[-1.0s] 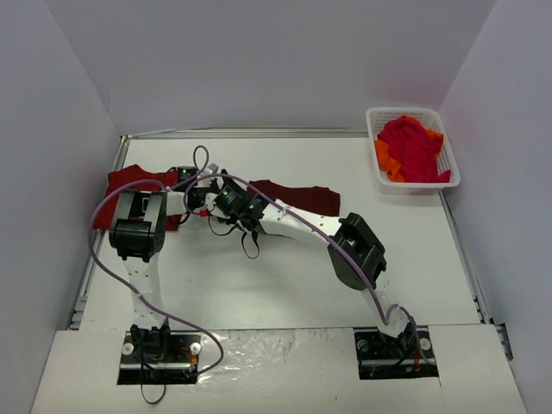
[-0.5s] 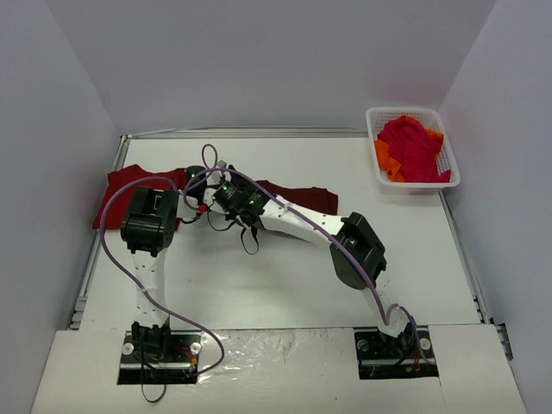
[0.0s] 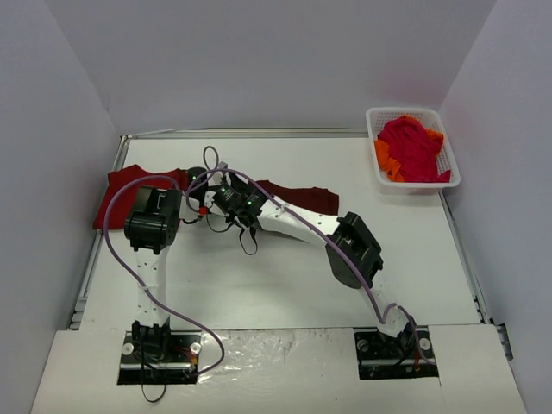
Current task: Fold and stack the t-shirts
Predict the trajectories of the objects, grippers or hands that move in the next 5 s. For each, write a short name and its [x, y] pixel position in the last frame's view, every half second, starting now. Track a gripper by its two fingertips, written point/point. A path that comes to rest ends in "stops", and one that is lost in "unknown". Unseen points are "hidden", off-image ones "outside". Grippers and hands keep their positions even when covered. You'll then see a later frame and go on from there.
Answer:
dark maroon folded t-shirt: [291, 212] [292, 213] [293, 213] [288, 215] [283, 217] [257, 212] [210, 196] [183, 188] [165, 184] [152, 183] [146, 187]
left gripper: [250, 190]/[243, 207] [252, 192]/[246, 206] [254, 195]/[248, 206] [253, 199]/[248, 207] [252, 203]/[247, 208] [230, 194]/[226, 198] [189, 173]/[185, 176] [164, 164]/[159, 166] [146, 161]/[141, 163] [131, 160]/[126, 162] [121, 163]/[116, 165]
right gripper: [231, 171]/[216, 184] [233, 173]/[217, 186] [238, 175]/[224, 188] [268, 169]/[271, 187] [299, 163]/[318, 186] [315, 164]/[341, 189] [314, 171]/[339, 196] [313, 175]/[338, 200] [312, 178]/[336, 203] [311, 180]/[335, 205] [309, 184]/[333, 209]

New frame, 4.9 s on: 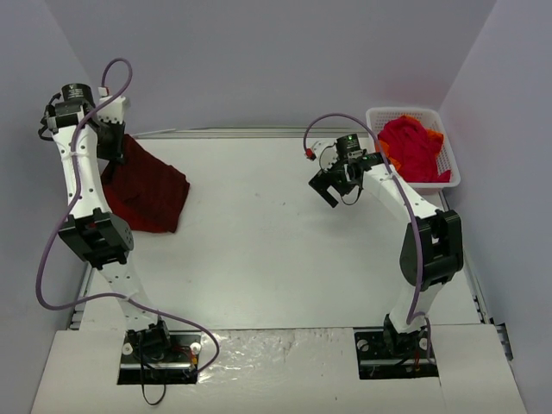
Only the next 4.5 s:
dark maroon folded t-shirt: [147, 185] [144, 192] [147, 197] [149, 199] [149, 200] [149, 200] [149, 200] [151, 198] [154, 193] [154, 193]
left gripper: [123, 161]/[118, 163] [115, 168]/[110, 170] [116, 175]/[110, 177] [118, 180]/[113, 182] [117, 177]/[106, 179] [142, 192]/[122, 191] [164, 209]/[140, 205] [170, 207]/[147, 204] [172, 196]/[148, 193] [150, 172]/[123, 169]
right gripper: [310, 182]/[334, 207] [307, 190]/[332, 213] [304, 205]/[322, 228] [302, 215]/[321, 241] [301, 217]/[321, 243] [301, 217]/[321, 243] [301, 218]/[321, 244] [301, 218]/[321, 244] [302, 217]/[322, 243] [306, 211]/[324, 237]

